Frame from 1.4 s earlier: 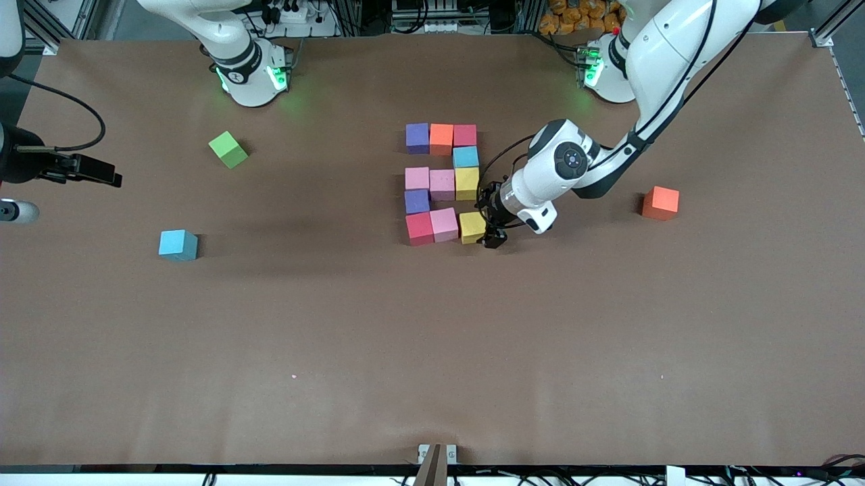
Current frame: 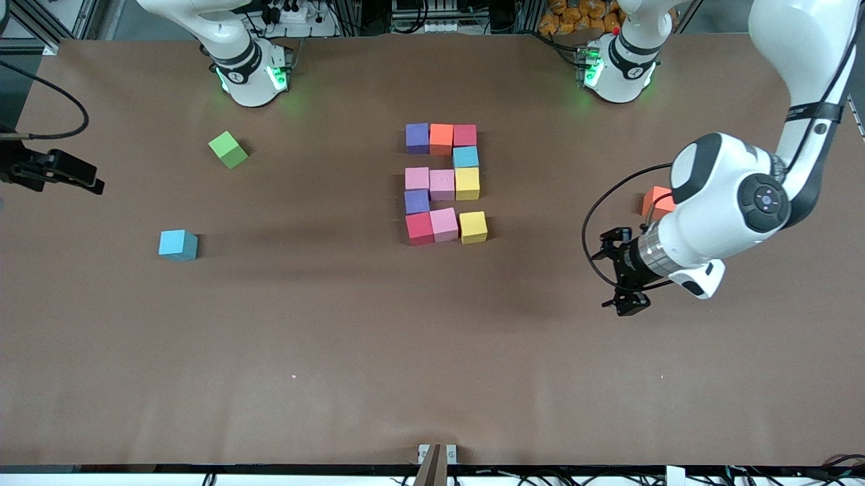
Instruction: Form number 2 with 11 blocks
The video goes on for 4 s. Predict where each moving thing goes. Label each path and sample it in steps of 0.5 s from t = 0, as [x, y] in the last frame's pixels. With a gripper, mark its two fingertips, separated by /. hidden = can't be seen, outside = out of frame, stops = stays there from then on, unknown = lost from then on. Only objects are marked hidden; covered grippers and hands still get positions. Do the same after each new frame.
robot's left gripper: [606, 304]/[595, 261] [652, 293]/[649, 248] [663, 262]/[671, 221] [680, 222]/[707, 190] [718, 187]/[771, 176] [728, 169]/[786, 165] [714, 172]/[773, 170] [721, 176]/[779, 174] [729, 181]/[787, 178]

